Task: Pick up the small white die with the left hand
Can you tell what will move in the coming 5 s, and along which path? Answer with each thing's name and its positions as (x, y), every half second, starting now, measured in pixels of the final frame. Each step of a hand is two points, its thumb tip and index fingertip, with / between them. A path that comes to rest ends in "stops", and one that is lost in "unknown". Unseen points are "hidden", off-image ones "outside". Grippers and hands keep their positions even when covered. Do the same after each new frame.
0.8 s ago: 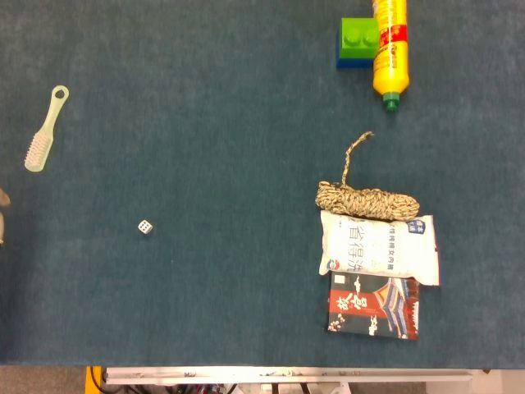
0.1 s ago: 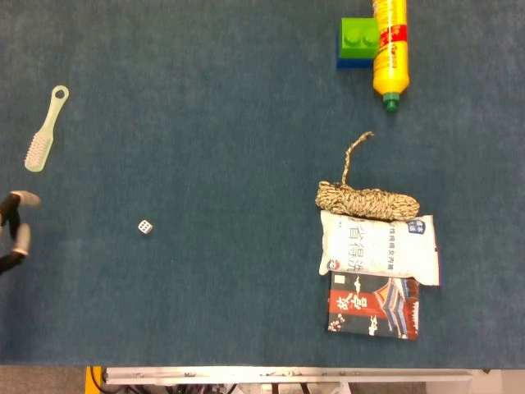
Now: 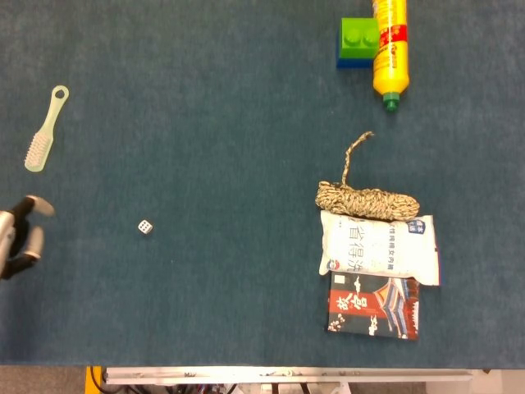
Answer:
small white die: (145, 227) (145, 227) (145, 227) (145, 227) (145, 227) (145, 227) (147, 225) (150, 221) (152, 217) stops
left robot hand: (38, 228)/(53, 214) (83, 241)/(111, 240) (102, 246)/(130, 243) (110, 249)/(139, 242) (116, 245)/(144, 240) (113, 245)/(140, 239) (116, 240)/(144, 235) (121, 235)/(148, 230) (125, 233)/(152, 228) (128, 234)/(154, 229) (131, 230)/(156, 225)

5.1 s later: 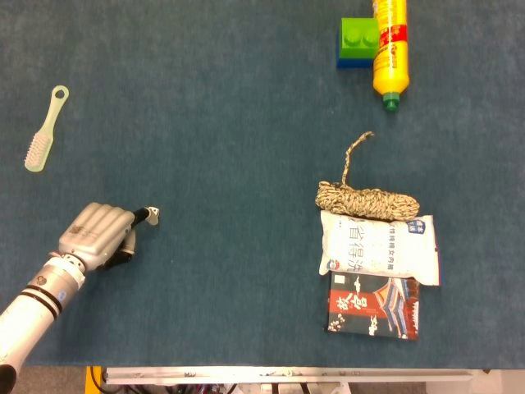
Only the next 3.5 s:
small white die: (153, 213) (155, 204) (156, 201) (156, 200) (155, 200) (150, 198) (146, 194) (145, 194)
left robot hand: (132, 228)/(156, 224) (132, 219)/(155, 213) (138, 218)/(162, 211) (147, 222)/(171, 214) (145, 218)/(167, 211) (136, 213)/(157, 207) (133, 209)/(153, 201) (130, 206)/(151, 196)

